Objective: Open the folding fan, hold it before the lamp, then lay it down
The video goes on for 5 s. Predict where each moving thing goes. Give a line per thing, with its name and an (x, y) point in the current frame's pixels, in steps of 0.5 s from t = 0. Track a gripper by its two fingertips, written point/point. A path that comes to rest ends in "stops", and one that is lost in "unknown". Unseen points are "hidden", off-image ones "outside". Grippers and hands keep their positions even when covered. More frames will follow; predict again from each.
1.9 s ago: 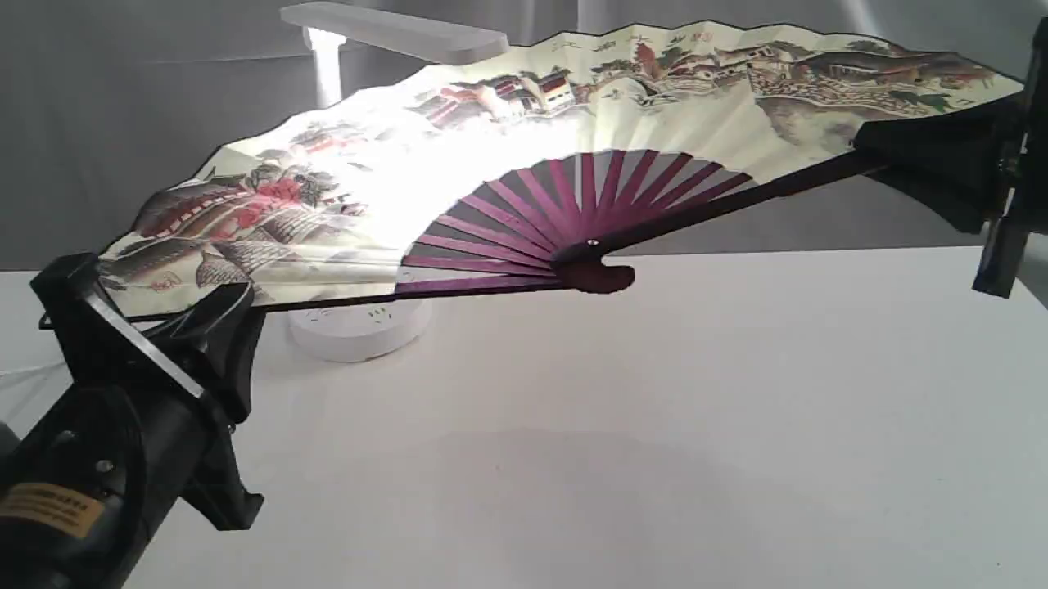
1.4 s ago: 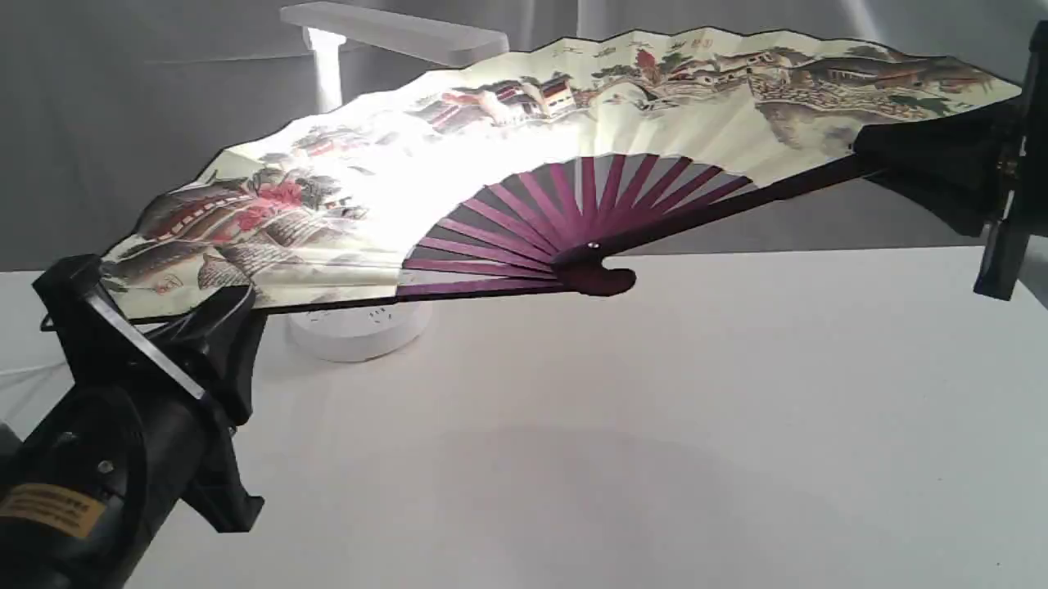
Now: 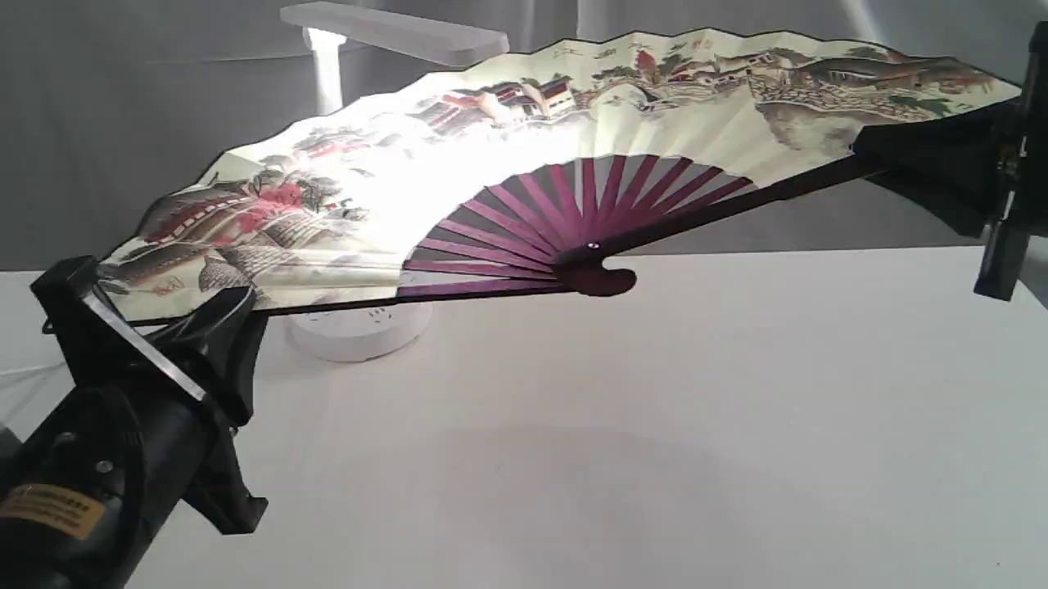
painted folding fan: (549, 178) (552, 198) (561, 229) (574, 267) (586, 306) (598, 347) (553, 357) (589, 381) (666, 411) (688, 417) (688, 417)
robot's left gripper: (240, 307)/(238, 303) (238, 307)/(236, 303) (271, 331)/(270, 327) (338, 348)/(337, 345) (361, 391)/(361, 388) (381, 416)/(381, 413) (352, 420)/(352, 417) (401, 446)/(401, 444) (504, 447)/(505, 444) (500, 511)/(522, 447) (418, 476)/(467, 421)
robot's right gripper: (861, 147)/(860, 158) (860, 152)/(860, 163) (862, 184)/(864, 196) (883, 219)/(888, 233) (867, 295)/(872, 309) (867, 331)/(872, 345) (896, 338)/(936, 399) (892, 331)/(937, 389) (906, 296)/(958, 348) (903, 301)/(956, 352) (893, 309)/(946, 358)

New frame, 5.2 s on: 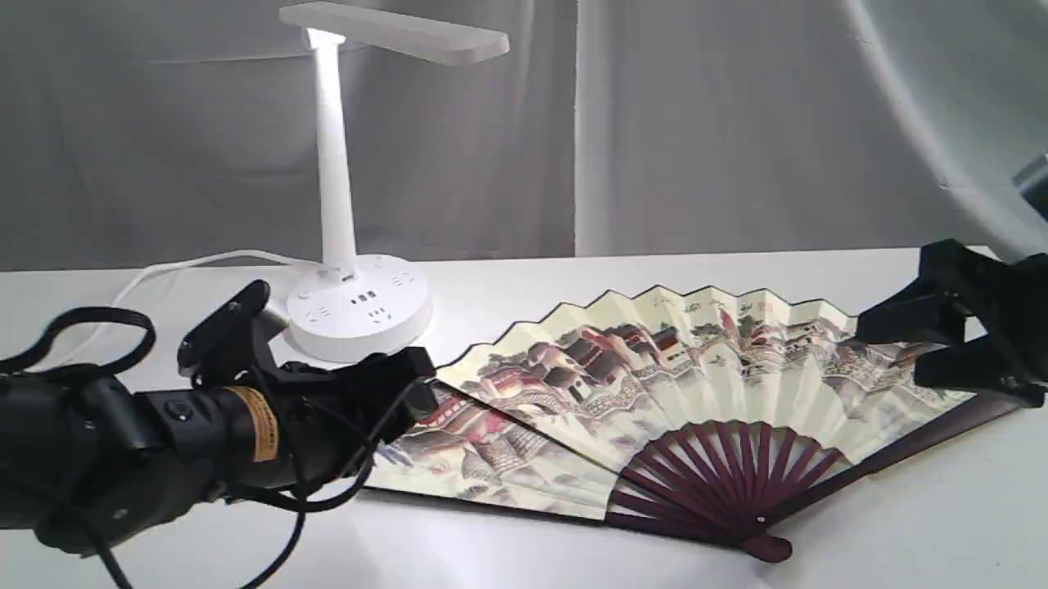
robot's left gripper: (388, 445)/(445, 402) (214, 452)/(240, 448) (134, 501)/(135, 501) (48, 570)/(49, 570) (44, 522)/(44, 522) (34, 533)/(35, 533) outside outside outside outside outside
robot's right gripper: (859, 329)/(914, 371) (824, 409)/(880, 435) (873, 467)/(900, 475) (891, 502)/(905, 503) (929, 511)/(933, 511) (993, 468)/(994, 468) outside outside outside outside outside

